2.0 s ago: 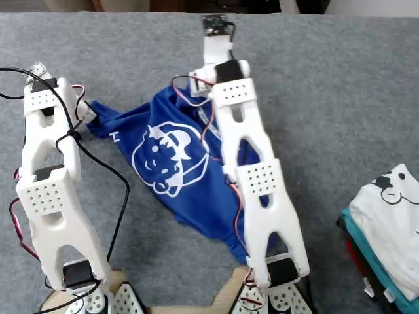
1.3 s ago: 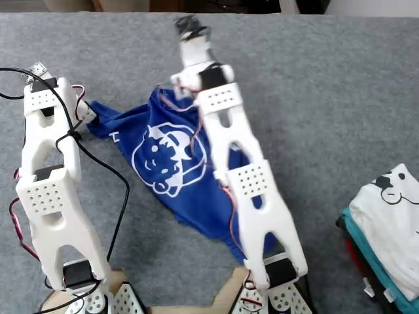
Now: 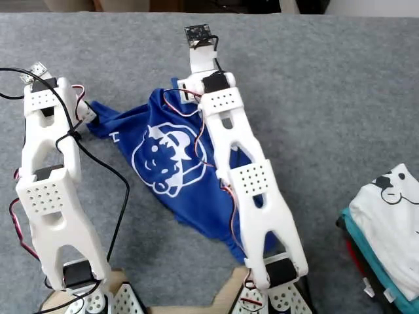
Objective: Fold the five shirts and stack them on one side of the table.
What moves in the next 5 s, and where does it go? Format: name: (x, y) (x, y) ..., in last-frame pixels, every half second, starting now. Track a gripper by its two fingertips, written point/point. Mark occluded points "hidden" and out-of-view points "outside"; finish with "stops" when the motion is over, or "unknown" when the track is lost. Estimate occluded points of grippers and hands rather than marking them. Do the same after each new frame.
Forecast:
blue printed T-shirt: (192, 162) (192, 162) (192, 161) (191, 157) (187, 148) (191, 143) (205, 145) (211, 147) (209, 145) stops
left gripper: (94, 125)/(98, 122) (94, 125)/(98, 122) (94, 125)/(98, 122) (88, 125)/(94, 120) (60, 124)/(74, 112) (42, 118)/(62, 101) (71, 104)/(93, 82) (112, 101)/(134, 77) (120, 100)/(140, 78) (118, 96)/(124, 90) (114, 94)/(118, 89)
right gripper: (185, 99)/(206, 96) (189, 100)/(199, 98) (197, 92)/(203, 91) (215, 61)/(221, 60) (221, 44)/(228, 43) (247, 34)/(254, 33) (285, 30)/(291, 30) (299, 29)/(306, 29) (298, 28)/(304, 29) (297, 28)/(304, 29) (289, 31)/(295, 32)

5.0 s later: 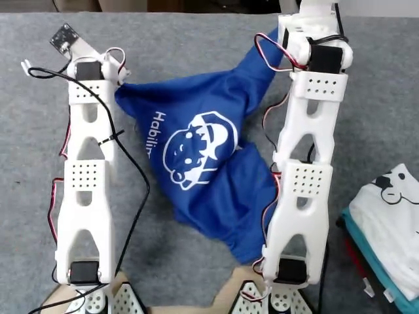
blue printed T-shirt: (208, 145) (207, 145) (207, 145) (207, 145) (207, 145) (205, 128) (203, 107) (200, 86) (203, 96) (207, 114) (208, 126)
left gripper: (114, 94)/(118, 89) (108, 95)/(113, 90) (109, 98)/(122, 82) (113, 99)/(127, 81) (119, 99)/(126, 92) (88, 86)/(92, 81) (48, 69)/(50, 65) (8, 52)/(8, 49) (0, 64)/(0, 61) (0, 83)/(0, 80) (0, 96)/(0, 93)
right gripper: (289, 31)/(295, 32) (288, 32)/(295, 33) (288, 32)/(295, 33) (288, 32)/(295, 33) (288, 32)/(295, 33) (317, 24)/(325, 24) (353, 13)/(363, 13) (389, 2)/(402, 2) (398, 0)/(412, 0) (401, 0)/(416, 0) (392, 0)/(407, 0)

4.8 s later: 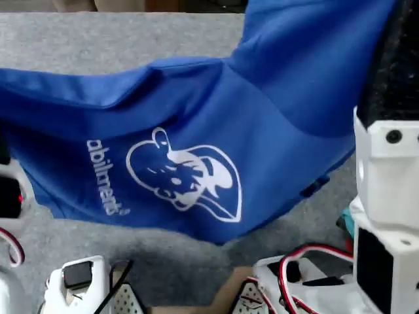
blue printed T-shirt: (209, 124) (207, 130) (180, 135) (166, 129) (164, 121) (168, 127) (170, 142) (173, 156) (171, 164) (170, 167) (172, 170)
left gripper: (0, 95)/(0, 92) (0, 98)/(0, 94) (17, 81)/(21, 77) (37, 65)/(42, 61) (50, 56)/(55, 52) (52, 76)/(58, 72) (56, 102)/(61, 99) (59, 129)/(65, 125) (58, 165)/(64, 162) (55, 186)/(60, 182) (53, 195)/(59, 191)
right gripper: (403, 0)/(418, 0) (377, 0)/(392, 0) (288, 0)/(299, 0) (236, 1)/(244, 1) (224, 3)/(231, 2) (250, 22)/(257, 21) (256, 63)/(262, 62) (261, 105)/(268, 104) (266, 153)/(272, 152) (267, 189)/(274, 188) (267, 207)/(275, 205)

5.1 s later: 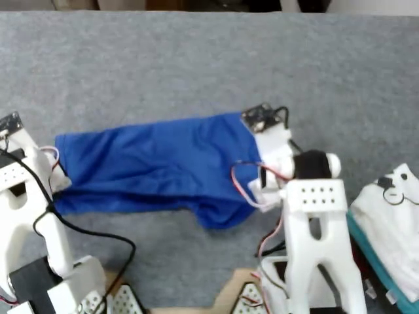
blue printed T-shirt: (172, 170) (174, 170) (175, 170) (174, 166) (172, 160) (170, 160) stops
left gripper: (53, 196)/(58, 193) (41, 168)/(56, 160) (29, 141)/(54, 128) (52, 135)/(68, 124) (56, 137)/(62, 133) (54, 133)/(66, 126) (53, 128)/(69, 119) (54, 131)/(74, 120) (62, 167)/(84, 154) (59, 185)/(79, 169) (52, 187)/(73, 171)
right gripper: (267, 209)/(275, 207) (264, 170)/(281, 168) (262, 131)/(287, 128) (247, 120)/(264, 118) (243, 118)/(250, 117) (236, 131)/(248, 128) (229, 145)/(245, 139) (220, 163)/(239, 154) (201, 198)/(219, 186) (186, 217)/(203, 203) (197, 193)/(213, 180)

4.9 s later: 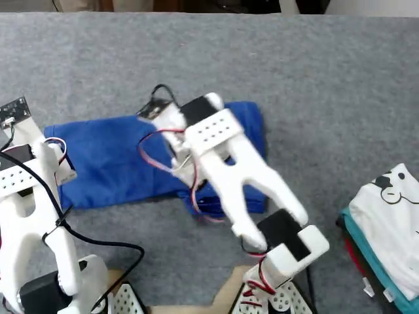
blue printed T-shirt: (168, 158) (168, 158) (169, 159) (170, 161) (166, 160) (157, 157) (149, 157) stops
left gripper: (52, 187)/(73, 171) (52, 187)/(73, 171) (50, 178)/(70, 162) (48, 163)/(65, 150) (49, 153)/(56, 148) (46, 144)/(51, 139) (37, 142)/(42, 138) (34, 143)/(40, 138) (37, 143)/(44, 134) stops
right gripper: (195, 189)/(211, 177) (202, 207)/(217, 196) (205, 183)/(220, 173) (215, 134)/(229, 126) (230, 119)/(237, 116) (235, 117)/(244, 114) (224, 115)/(241, 107) (212, 167)/(222, 149) (206, 221)/(211, 197) (203, 226)/(205, 211) (202, 210)/(204, 199)

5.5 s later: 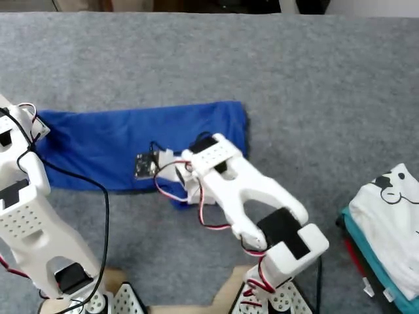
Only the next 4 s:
blue printed T-shirt: (146, 152) (142, 146) (140, 145) stops
left gripper: (37, 143)/(44, 134) (37, 143)/(44, 134) (37, 143)/(44, 134) (37, 143)/(44, 134) (37, 143)/(44, 134) (37, 143)/(44, 134) (36, 142)/(47, 131) (36, 142)/(51, 127) (31, 139)/(49, 122)
right gripper: (201, 195)/(202, 188) (193, 157)/(193, 150) (186, 137)/(185, 130) (188, 130)/(188, 123) (192, 125)/(193, 117) (197, 120)/(197, 112) (195, 115)/(197, 102) (192, 111)/(196, 91) (201, 109)/(207, 88)

